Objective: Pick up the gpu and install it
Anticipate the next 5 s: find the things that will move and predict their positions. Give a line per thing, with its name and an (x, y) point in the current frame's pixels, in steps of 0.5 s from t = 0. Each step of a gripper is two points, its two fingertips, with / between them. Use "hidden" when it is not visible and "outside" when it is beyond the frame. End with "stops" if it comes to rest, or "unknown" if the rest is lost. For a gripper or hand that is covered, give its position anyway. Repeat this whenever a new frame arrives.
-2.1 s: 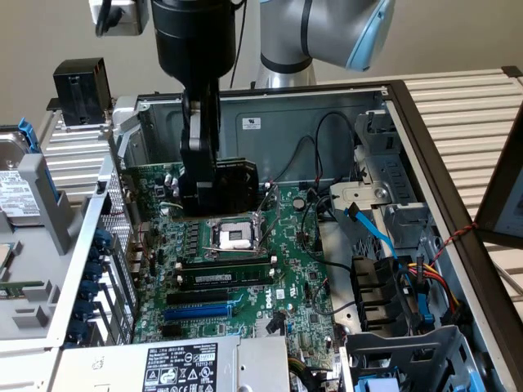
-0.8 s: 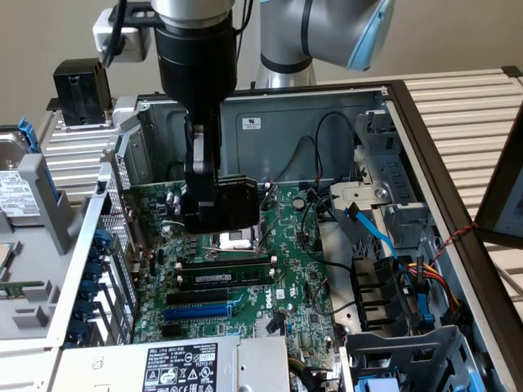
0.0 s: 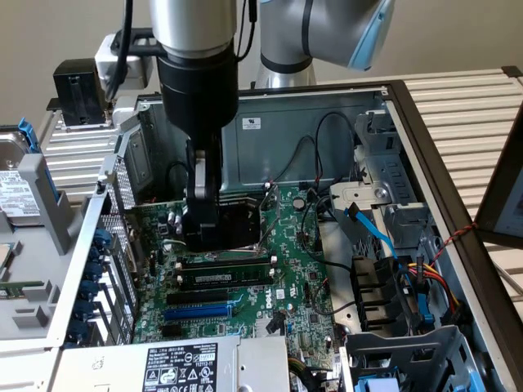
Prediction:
graphics card with black cooler: (197, 229) (197, 238) (197, 245) (195, 250) (195, 254) (194, 258) (193, 262) (192, 263) (190, 265) (190, 267) (190, 271)
black two-finger gripper: (208, 235)/(208, 222) (208, 245)/(208, 232) (207, 253)/(207, 239) (206, 259)/(206, 246) (205, 263)/(205, 250) (204, 268)/(204, 255) (203, 274)/(204, 261) (202, 275)/(202, 262) (200, 277)/(201, 264) (199, 280)/(200, 266) (199, 284)/(199, 271)

